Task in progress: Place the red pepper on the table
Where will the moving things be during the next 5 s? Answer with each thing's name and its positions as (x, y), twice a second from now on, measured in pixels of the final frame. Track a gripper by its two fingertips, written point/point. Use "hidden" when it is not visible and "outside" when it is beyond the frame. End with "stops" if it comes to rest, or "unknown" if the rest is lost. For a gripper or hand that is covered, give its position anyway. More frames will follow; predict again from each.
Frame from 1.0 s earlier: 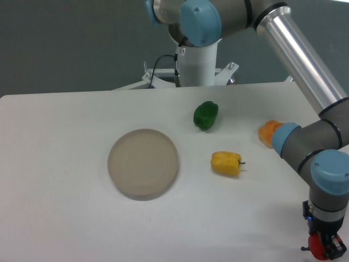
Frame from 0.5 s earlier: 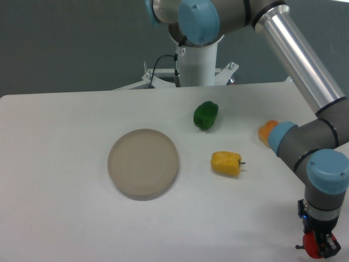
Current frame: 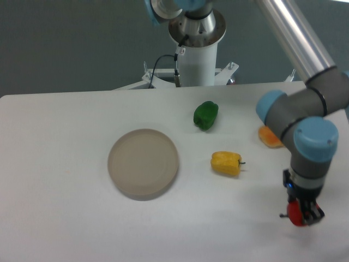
red pepper: (297, 213) (289, 191) (281, 169) (274, 156) (271, 157) (270, 160) (271, 160) (273, 160) (275, 157) stops
gripper: (300, 215)/(294, 206) (282, 173)/(277, 165) (285, 158)/(281, 150) (277, 157)/(272, 149) (272, 162)/(266, 154) (273, 163)/(267, 156) (273, 164)/(267, 156) (279, 167)/(268, 152) (289, 171)/(271, 147) (304, 173)/(282, 149) (326, 191)/(300, 166)

